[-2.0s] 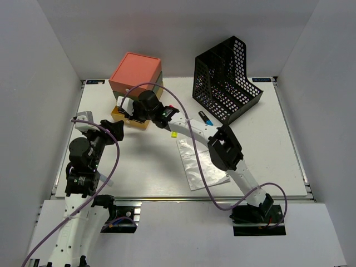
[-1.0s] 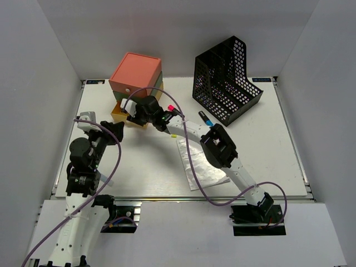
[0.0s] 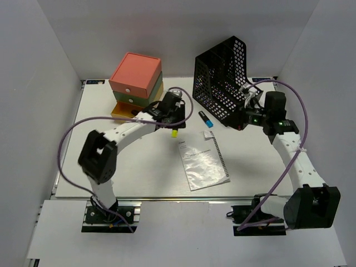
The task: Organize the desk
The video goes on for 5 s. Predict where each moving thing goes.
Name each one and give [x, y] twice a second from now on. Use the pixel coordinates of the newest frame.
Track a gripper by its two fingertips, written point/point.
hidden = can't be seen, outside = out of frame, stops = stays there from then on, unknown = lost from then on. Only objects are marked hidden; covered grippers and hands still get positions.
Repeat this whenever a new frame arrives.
yellow-capped highlighter: [175, 129] [175, 128] [174, 128] [173, 128] [173, 128] [168, 132] [148, 122] [135, 110] [133, 106] [131, 114] [131, 115]
robot's left gripper: [176, 125]/[185, 125] [174, 123]/[184, 125] [170, 125]/[178, 127] [169, 124]/[175, 125] [169, 125]/[175, 126] [168, 133]/[173, 133] [143, 116]/[146, 113] [130, 108]/[131, 103] [129, 106]/[130, 97] [135, 98]/[135, 98] [135, 118]/[144, 119]
robot's right gripper: [220, 121]/[221, 121] [228, 121]/[228, 120] [229, 120]/[229, 120] [229, 121]/[230, 121] [231, 121]/[231, 121] [232, 120]/[233, 120] [233, 121]/[233, 120] [232, 122]/[232, 121] [231, 123]/[233, 121] [217, 125]/[217, 125] [199, 120]/[204, 115]

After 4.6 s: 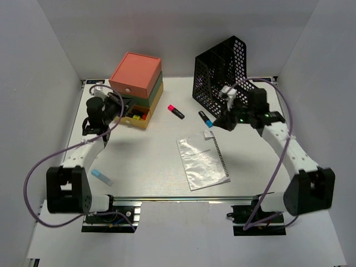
blue-capped highlighter: [206, 119] [206, 119] [206, 119] [205, 119] [204, 119] [186, 119] [151, 121] hidden hidden [137, 117] [137, 117]
robot's left gripper: [137, 99]/[137, 99] [133, 117]/[142, 119] [125, 115]/[137, 118] [124, 116]/[136, 118] [123, 116]/[135, 118] [119, 117]/[132, 117] [107, 118]/[122, 117] [105, 118]/[119, 116] [106, 118]/[120, 116] [110, 118]/[116, 117] [112, 118]/[122, 118]
robot's right gripper: [212, 123]/[213, 123] [199, 121]/[205, 116] [202, 121]/[208, 116] [203, 123]/[209, 119] [202, 124]/[205, 121] [192, 115]/[194, 111] [142, 128]/[142, 122] [130, 112]/[132, 107] [131, 114]/[133, 107] [138, 112]/[138, 111] [168, 99]/[174, 90]

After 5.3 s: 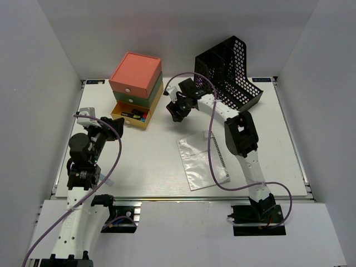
pink-capped highlighter: hidden hidden [176, 112] [177, 111] [155, 110] [134, 121] [130, 113] [130, 114] [129, 110] stops
robot's left gripper: [112, 118]/[123, 118] [113, 118]/[124, 118] [112, 118]/[124, 118] [112, 118]/[123, 118] [110, 118]/[122, 117] [109, 118]/[120, 117] [109, 118]/[120, 117] [109, 118]/[120, 117] [117, 117]/[117, 117] [133, 137]/[133, 137] [131, 133]/[131, 133]
robot's right gripper: [174, 120]/[180, 113] [175, 115]/[181, 108] [176, 116]/[181, 111] [179, 116]/[181, 113] [160, 115]/[161, 110] [139, 124]/[140, 120] [133, 116]/[135, 111] [132, 118]/[136, 108] [149, 115]/[149, 115] [191, 136]/[191, 136] [203, 140]/[203, 140]

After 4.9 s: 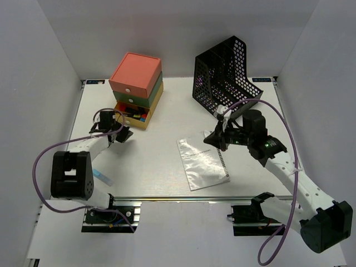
yellow drawer: [133, 112] [133, 112] [136, 108] [138, 104] [139, 102] stops
robot's left gripper: [131, 133]/[131, 133] [132, 126]/[132, 125] [133, 121]/[134, 117] [136, 118]/[137, 113] [137, 118]/[139, 111] [135, 119]/[136, 115] [144, 120]/[150, 116] [157, 143]/[166, 142] [166, 158]/[177, 157] [174, 163]/[185, 163] [178, 162]/[191, 162]
robot's right gripper: [203, 140]/[203, 140] [206, 137]/[206, 137] [206, 136]/[206, 136] [207, 136]/[207, 136] [207, 136]/[207, 136] [207, 136]/[207, 136] [207, 143]/[214, 134] [210, 151]/[221, 143] [210, 156]/[221, 149] [207, 156]/[215, 149] [210, 154]/[210, 154]

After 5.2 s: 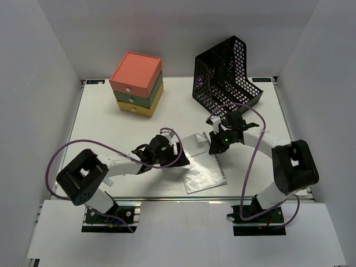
white spiral-bound booklet: [199, 163] [197, 157] [197, 160] [198, 160] [199, 157] [201, 153] [203, 148] [220, 109] [244, 73] [235, 73] [227, 67]
robot's left gripper: [176, 163]/[189, 162] [171, 157]/[185, 158] [184, 154]/[188, 157] [189, 159]/[189, 159] [190, 158]/[190, 158] [193, 155]/[193, 155] [192, 143]/[195, 153] [166, 123]/[179, 139] [157, 134]/[171, 150] [154, 139]/[167, 154] [152, 138]/[166, 153]
robot's right gripper: [210, 152]/[210, 152] [209, 147]/[209, 147] [208, 152]/[208, 152] [209, 153]/[212, 142] [206, 147]/[207, 132] [206, 146]/[203, 133] [207, 141]/[207, 140] [223, 104]/[223, 103] [250, 67]/[251, 66] [239, 64]/[240, 63] [232, 59]/[232, 59]

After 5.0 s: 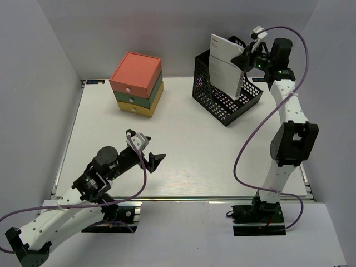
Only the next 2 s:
white spiral-bound booklet: [228, 67] [223, 76] [224, 85] stops
robot's right gripper: [232, 59]/[232, 59] [226, 71]/[227, 71] [222, 83]/[232, 75] [244, 71]/[260, 61] [237, 129]/[252, 121]

